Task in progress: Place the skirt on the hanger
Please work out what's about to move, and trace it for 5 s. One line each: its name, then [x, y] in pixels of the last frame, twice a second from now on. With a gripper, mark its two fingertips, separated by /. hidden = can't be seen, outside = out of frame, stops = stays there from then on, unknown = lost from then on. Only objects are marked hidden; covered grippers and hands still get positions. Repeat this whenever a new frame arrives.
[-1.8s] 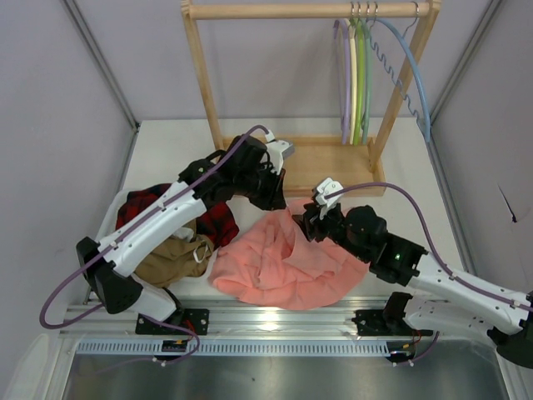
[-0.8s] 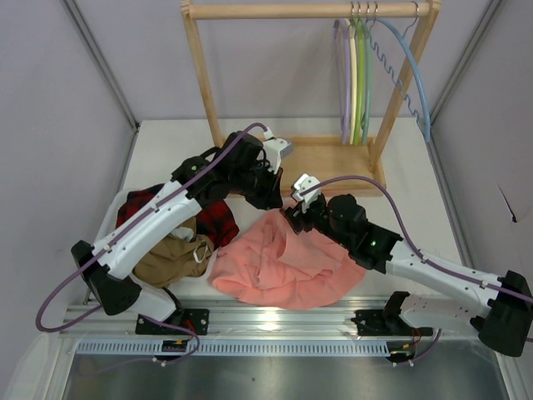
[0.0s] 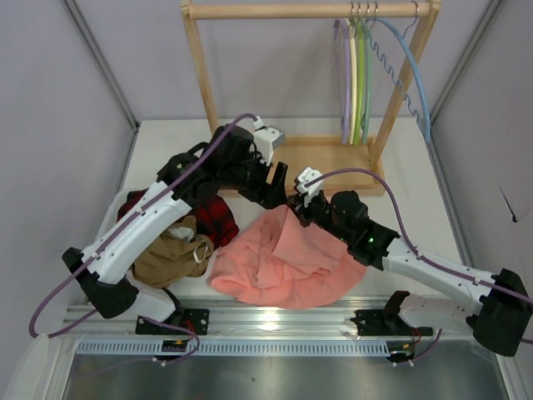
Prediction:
purple hanger: [344, 73] [344, 73] [344, 73] [344, 73] [343, 73] [341, 73] [337, 72] [312, 70] [265, 80] [247, 177] [255, 222]
left gripper: [285, 200]/[272, 208] [279, 155]/[266, 170] [314, 121]/[301, 140] [345, 102]/[335, 122] [350, 102]/[342, 123] [347, 108]/[339, 122] [341, 114]/[336, 120] [312, 116]/[308, 119] [257, 133]/[253, 136] [221, 217]/[219, 221] [219, 255]/[217, 259]
right gripper: [286, 202]/[290, 207] [300, 206]/[302, 209] [322, 215]/[324, 217] [338, 222]/[340, 224] [340, 223]/[342, 226] [341, 223]/[342, 226] [342, 223]/[343, 226] [342, 222]/[344, 224] [340, 217]/[342, 220] [331, 217]/[332, 220] [312, 223]/[313, 225]

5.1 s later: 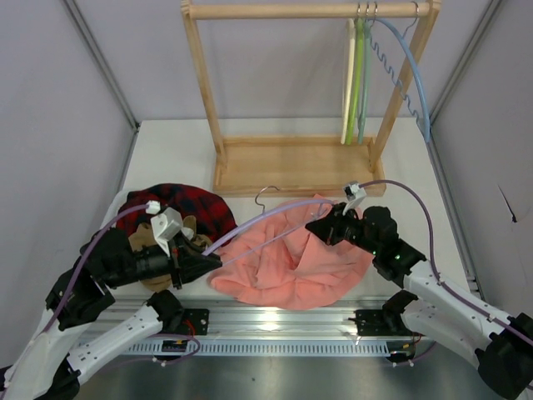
purple hanger: [261, 229] [252, 218] [254, 222] [256, 227] [253, 223] [252, 219] [254, 223] [246, 212] [253, 219] [256, 222] [257, 224]
left gripper: [222, 261]/[220, 265] [215, 255]/[213, 259] [215, 258]/[213, 262] [215, 261]/[213, 264] [213, 258]/[212, 263] [212, 257]/[211, 261] [213, 260]/[212, 264] [209, 253]/[207, 257] [213, 258]/[212, 262] stops
right gripper: [305, 225]/[306, 227] [315, 218]/[316, 221] [314, 219]/[315, 221] [314, 219]/[315, 222] [316, 219]/[317, 222] [315, 218]/[316, 220] [315, 217]/[316, 219] [317, 217]/[318, 219] stops

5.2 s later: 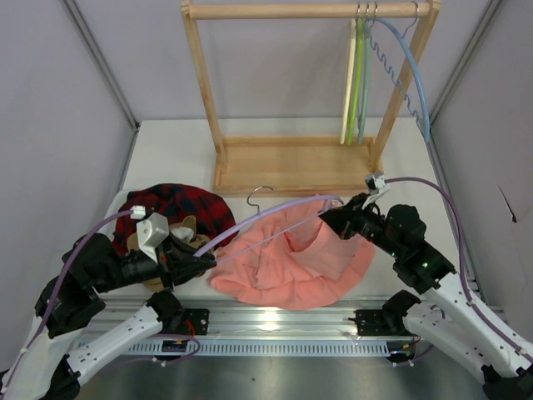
purple hanger: [257, 226] [257, 223] [258, 224] [260, 226] [261, 226] [261, 220] [261, 211] [266, 208] [284, 204] [306, 199] [332, 200]
left gripper: [217, 262]/[215, 266] [217, 260]/[215, 264] [217, 261]/[215, 265] [218, 262]/[216, 266] [219, 261]/[218, 265] [222, 255]/[220, 259] [224, 248]/[222, 252] [230, 247]/[228, 251] [244, 238]/[242, 242] [266, 229]/[264, 233] [289, 225]/[288, 229]
right gripper: [319, 214]/[320, 217] [321, 212]/[321, 215] [321, 214]/[322, 216] [322, 215]/[323, 217] [322, 216]/[323, 219] [321, 217]/[322, 220] [323, 217]/[325, 220] [323, 214]/[327, 220] [366, 201]/[385, 195] [317, 202]/[338, 198] [296, 204]/[319, 201]

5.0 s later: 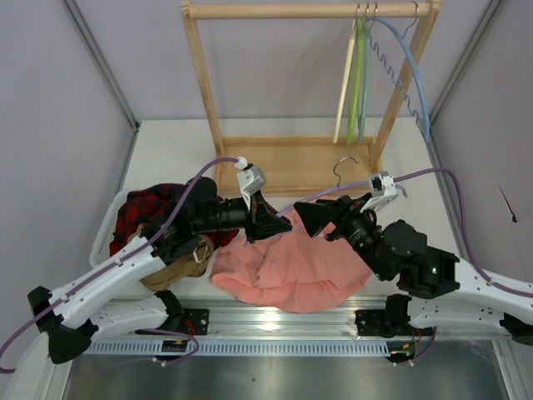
pink skirt: [300, 262] [310, 260] [323, 258] [358, 253] [377, 252] [384, 253] [387, 253] [387, 252] [387, 252] [386, 253] [373, 249]
purple hanger: [334, 200] [349, 198] [365, 193] [392, 183] [410, 182] [423, 188] [430, 191] [433, 193] [433, 193] [429, 193] [415, 183]
left gripper: [291, 224]/[291, 228] [306, 220]/[306, 225] [312, 214]/[314, 221] [292, 199]/[304, 224] [297, 196]/[312, 224] [319, 203]/[334, 221] [352, 198]/[360, 214] [375, 198]/[377, 212] [379, 202]/[380, 211] [373, 216]/[373, 219] [339, 213]/[339, 216]
right gripper: [294, 204]/[317, 201] [303, 189]/[319, 194] [307, 181]/[322, 189] [329, 179]/[337, 183] [346, 181]/[350, 184] [358, 186]/[362, 189] [363, 188]/[367, 190] [365, 187]/[369, 190] [365, 188]/[369, 190] [363, 189]/[367, 192] [352, 180]/[356, 182]

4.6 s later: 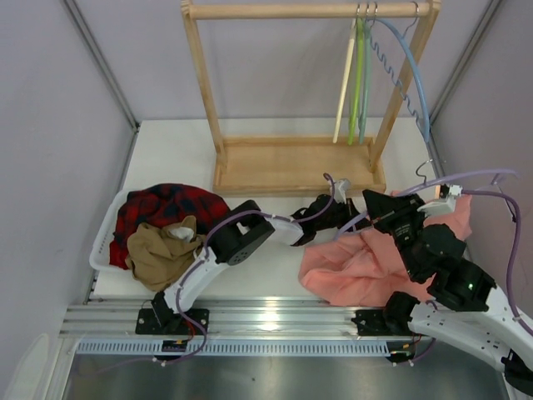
pink skirt: [385, 253] [371, 249] [354, 242] [341, 240] [353, 247] [364, 246] [365, 247] [367, 245] [369, 244] [368, 242] [365, 238]
purple hanger: [427, 193] [413, 182] [399, 172] [388, 179] [393, 200] [405, 205] [410, 208] [417, 210] [421, 211] [422, 212] [417, 210]
left gripper: [370, 221]/[370, 224] [334, 212]/[334, 215] [305, 203]/[304, 206] [294, 214]/[293, 217] [293, 249]/[289, 253] [292, 248]/[300, 264] [317, 268]/[327, 284] [344, 280]/[349, 293] [361, 278]/[366, 291] [361, 276]/[363, 284] [344, 273]/[344, 276]
right gripper: [362, 190]/[366, 193] [350, 178]/[354, 181] [338, 168]/[342, 170] [330, 172]/[334, 174] [339, 189]/[343, 192] [350, 195]/[353, 197] [355, 199]/[358, 201] [361, 200]/[364, 202] stops

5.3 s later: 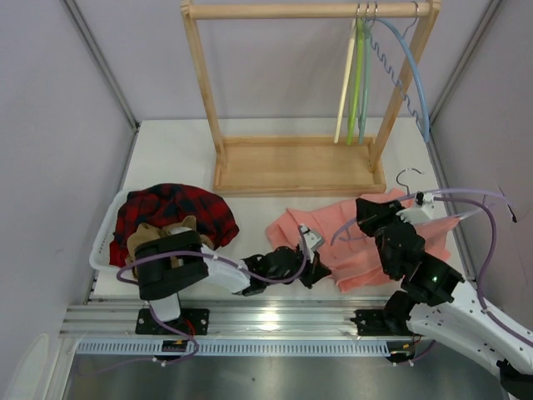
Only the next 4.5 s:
pink skirt: [362, 237] [352, 238] [351, 236] [350, 236] [348, 236] [346, 235] stops
purple hanger: [411, 207] [381, 195] [370, 195] [369, 202] [364, 203] [354, 196] [347, 191] [346, 189] [348, 186] [351, 189]
left gripper: [331, 270]/[331, 273] [306, 256]/[305, 258] [297, 253]/[296, 255] [292, 250]/[291, 253] [286, 245]/[284, 250] [286, 243]/[280, 251] [301, 249]/[293, 258] [311, 241]/[303, 252] [305, 240]/[299, 251] [308, 236]/[302, 248]
right gripper: [356, 198]/[360, 201] [328, 193]/[332, 194] [318, 195]/[321, 197] [318, 204]/[321, 206] [315, 209]/[318, 211] [308, 206]/[312, 207] [301, 199]/[305, 200] [300, 197]/[304, 198] stops

